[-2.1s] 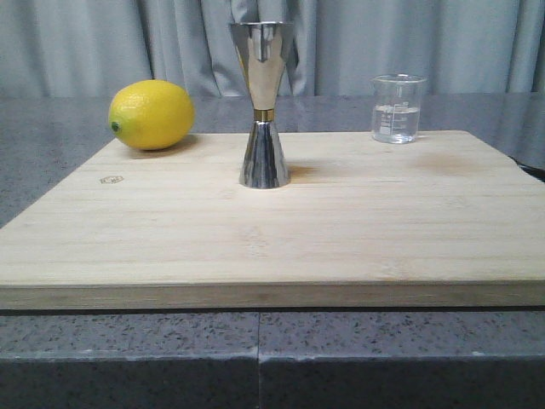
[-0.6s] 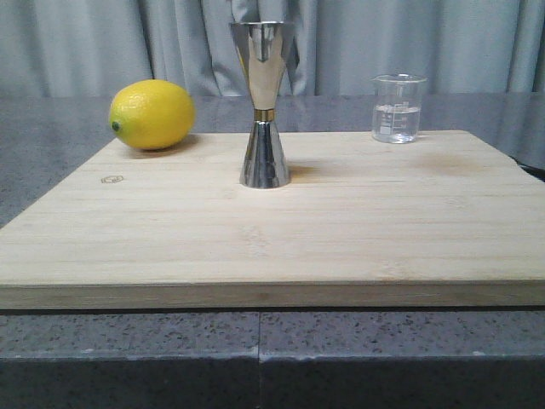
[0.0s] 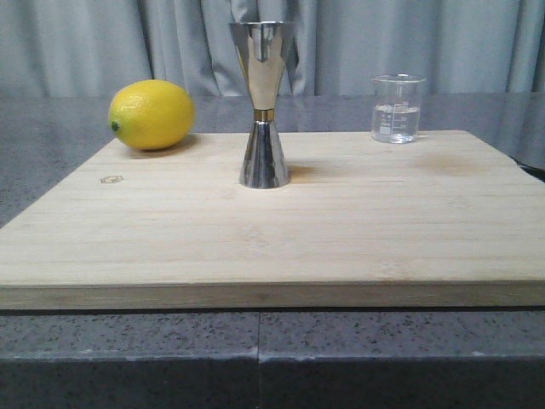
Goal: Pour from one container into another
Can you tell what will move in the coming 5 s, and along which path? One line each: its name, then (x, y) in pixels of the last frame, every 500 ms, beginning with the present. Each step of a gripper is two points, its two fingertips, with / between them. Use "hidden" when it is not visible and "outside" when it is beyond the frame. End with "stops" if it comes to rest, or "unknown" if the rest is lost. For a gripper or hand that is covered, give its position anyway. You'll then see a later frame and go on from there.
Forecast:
robot's left gripper: outside outside outside outside outside outside/(3, 18) (94, 66)/(97, 59) (150, 73)/(155, 79) (235, 99)/(244, 113) (284, 106)/(295, 121) (287, 112)/(298, 124)

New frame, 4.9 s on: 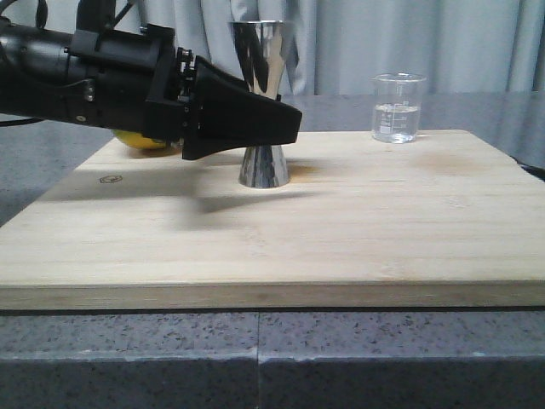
robot's right gripper: outside outside outside outside outside (421, 66)/(486, 62) (386, 99)/(445, 96) (372, 101)/(427, 99) (368, 107)/(421, 102) (362, 121)/(413, 116) (371, 121)/(403, 118)

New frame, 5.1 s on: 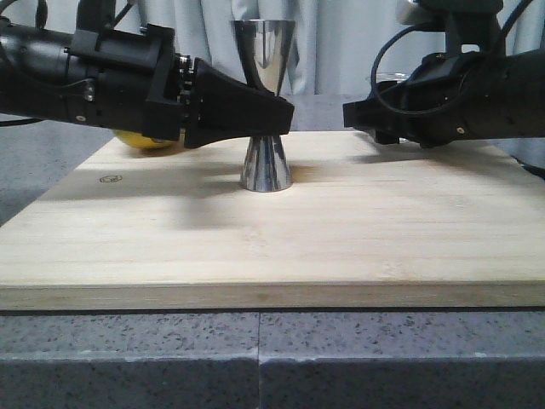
small clear glass beaker: (393, 107) (402, 46) (423, 27) (396, 7) (360, 0) (342, 0) (343, 0) (341, 0) (338, 3) (336, 2) hidden
robot's right gripper: (371, 122)/(402, 118) (385, 66)/(419, 58) (403, 49)/(440, 38) (365, 33)/(400, 19) (336, 16)/outside (321, 14)/outside (329, 15)/outside (332, 25)/outside (320, 34)/outside (328, 27)/outside (319, 20)/outside

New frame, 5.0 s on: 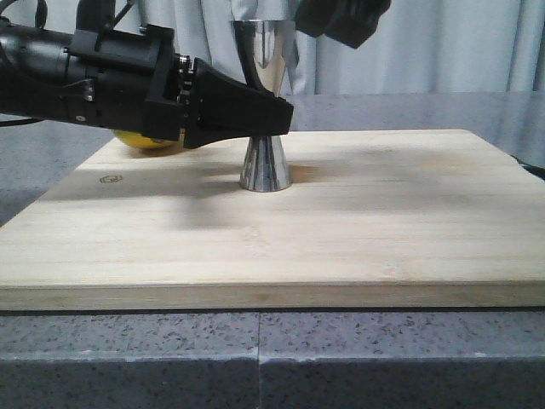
steel double-cone jigger: (265, 104) (267, 101) (267, 92) stops
robot's left gripper: (291, 116)/(294, 120) (292, 109)/(296, 113) (293, 103)/(297, 107) stops
robot's right gripper: (319, 20)/outside (321, 17)/outside (319, 10)/outside outside outside outside outside outside outside outside outside

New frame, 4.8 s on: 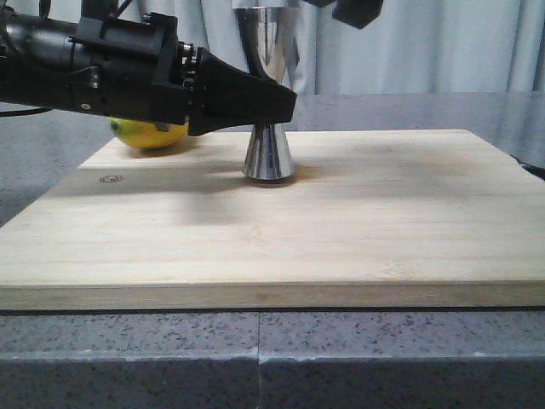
small clear glass beaker: hidden hidden hidden (462, 111) (454, 115) (453, 119) stops
robot's right gripper: outside outside (441, 58)/(475, 44) (446, 96)/(475, 89) (422, 139)/(448, 131) (424, 140)/(450, 132) (420, 143)/(460, 130) (439, 37)/(484, 22) outside stops

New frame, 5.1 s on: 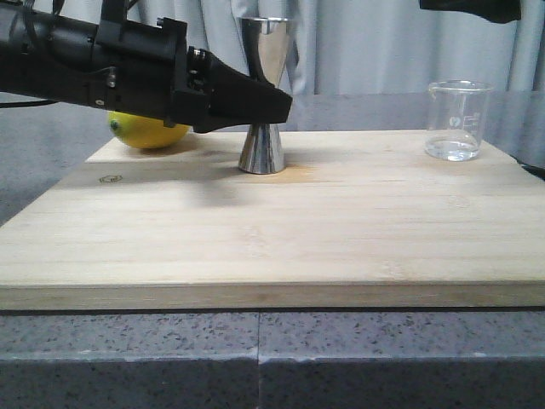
robot's left gripper: (288, 105)/(293, 109) (287, 103)/(297, 111) (280, 96)/(295, 104) (242, 79)/(254, 88) outside/(71, 2) outside outside stops

